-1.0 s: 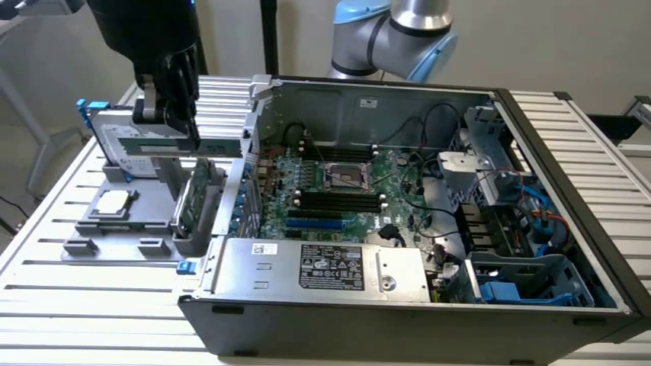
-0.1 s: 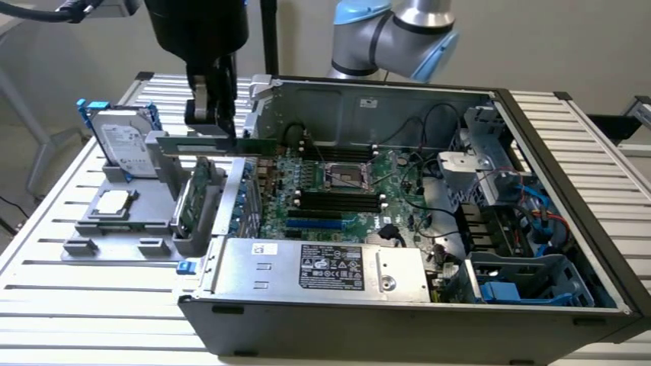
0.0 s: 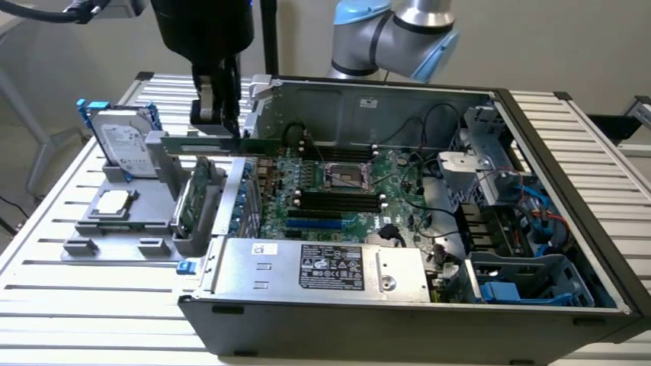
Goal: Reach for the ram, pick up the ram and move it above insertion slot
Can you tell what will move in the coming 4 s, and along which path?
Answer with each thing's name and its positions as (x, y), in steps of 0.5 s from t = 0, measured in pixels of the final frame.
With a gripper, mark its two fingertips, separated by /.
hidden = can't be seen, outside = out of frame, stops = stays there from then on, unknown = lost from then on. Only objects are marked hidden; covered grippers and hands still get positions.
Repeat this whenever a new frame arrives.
green RAM stick: (222, 146) (242, 146) (262, 146) (282, 146) (298, 143) (313, 139) (324, 135) (333, 129) (340, 123)
gripper: (235, 145)/(235, 147) (255, 144)/(255, 146) (275, 145)/(275, 147) (295, 145)/(295, 147) (311, 143)/(312, 145) (325, 139)/(325, 141) (336, 134)/(336, 136) (344, 128)/(345, 130) (350, 122)/(351, 124)

